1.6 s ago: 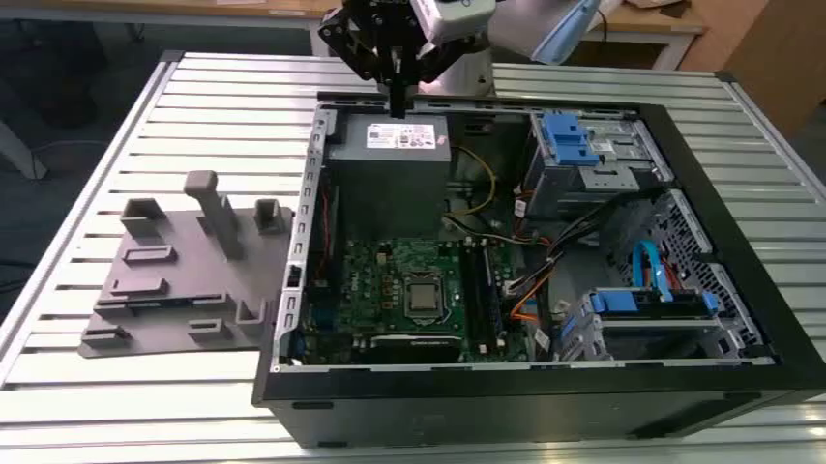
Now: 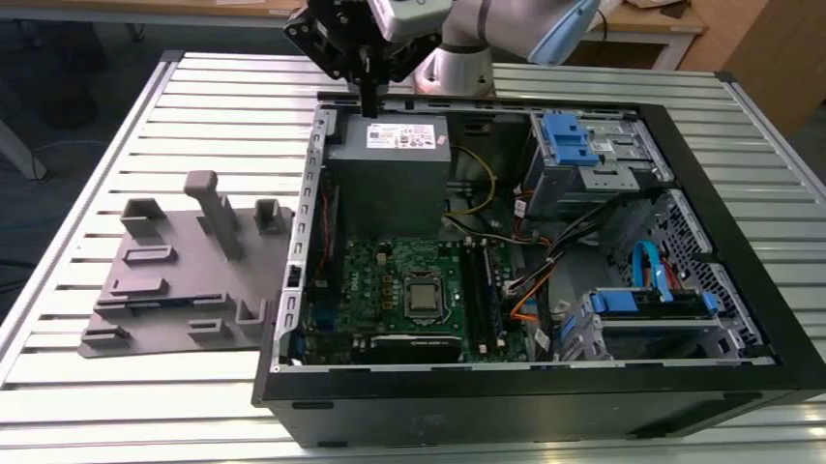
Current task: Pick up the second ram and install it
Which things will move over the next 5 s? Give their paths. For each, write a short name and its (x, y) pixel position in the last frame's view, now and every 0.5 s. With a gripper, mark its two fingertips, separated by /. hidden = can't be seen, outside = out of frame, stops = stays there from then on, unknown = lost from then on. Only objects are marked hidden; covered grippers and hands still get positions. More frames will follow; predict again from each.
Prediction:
gripper: (371, 108)/(371, 108) (360, 108)/(360, 108) (352, 108)/(352, 108) (345, 108)/(345, 108) (338, 108)/(338, 108) (330, 107)/(330, 107) (321, 107)/(321, 107) (307, 108)/(307, 108) (292, 109)/(292, 109) (279, 109)/(279, 109) (269, 109)/(269, 109)

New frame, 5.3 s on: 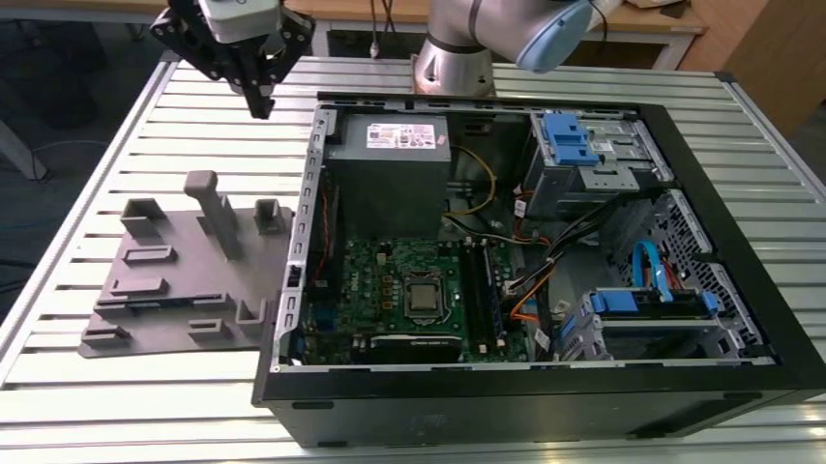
gripper: (264, 109)/(264, 109) (255, 109)/(255, 109) (245, 109)/(245, 109) (235, 110)/(235, 110) (226, 110)/(226, 110) (218, 111)/(218, 111) (212, 112)/(212, 112) (206, 115)/(206, 115) (201, 117)/(201, 117) (197, 120)/(197, 120) (192, 123)/(192, 123)

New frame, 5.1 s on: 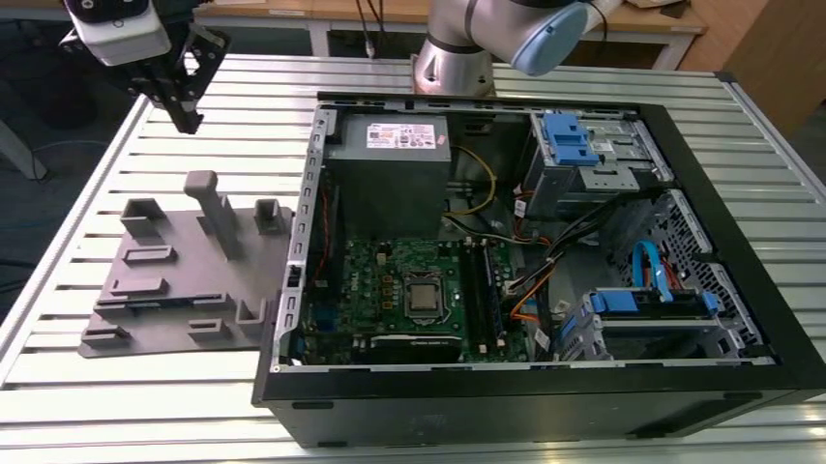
gripper: (191, 124)/(191, 124) (185, 128)/(185, 128) (181, 131)/(181, 131) (178, 135)/(178, 135) (176, 138)/(176, 138) (174, 142)/(174, 142) (172, 146)/(172, 146) (173, 151)/(173, 151) (168, 161)/(168, 161) (162, 173)/(162, 173) (161, 186)/(161, 186)

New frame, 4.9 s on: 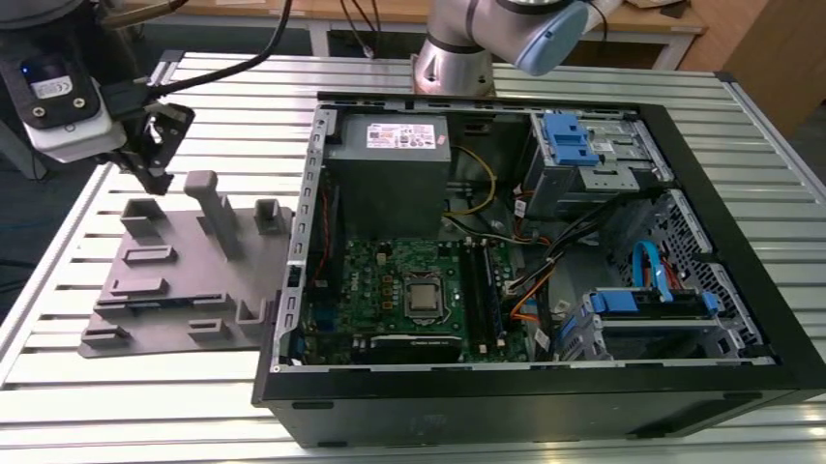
gripper: (161, 184)/(161, 184) (159, 196)/(159, 196) (156, 206)/(156, 206) (155, 216)/(155, 216) (155, 225)/(155, 225) (154, 233)/(154, 233) (154, 242)/(154, 242) (154, 250)/(154, 250) (154, 259)/(154, 259) (154, 267)/(154, 267) (153, 275)/(153, 275)

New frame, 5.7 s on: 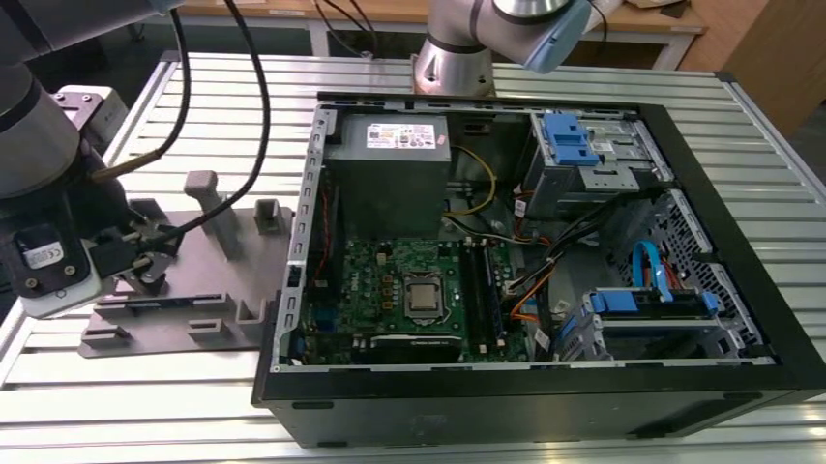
gripper: (153, 286)/(153, 286) (153, 294)/(153, 294) (153, 301)/(153, 301) (153, 308)/(153, 308) (154, 316)/(154, 316) (155, 324)/(155, 324) (155, 332)/(155, 332) (158, 341)/(158, 341) (161, 341)/(161, 341) (167, 323)/(167, 323) (170, 308)/(170, 308)

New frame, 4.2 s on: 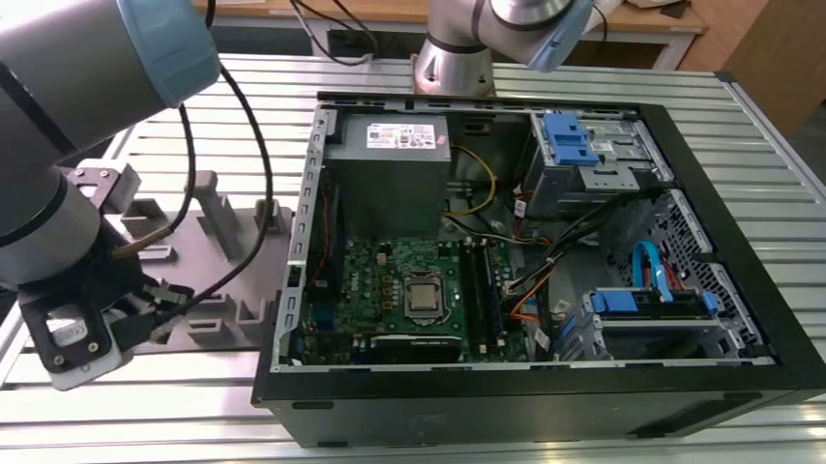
gripper: (163, 334)/(163, 334) (168, 316)/(168, 316) (171, 303)/(171, 303) (168, 292)/(168, 292) stops

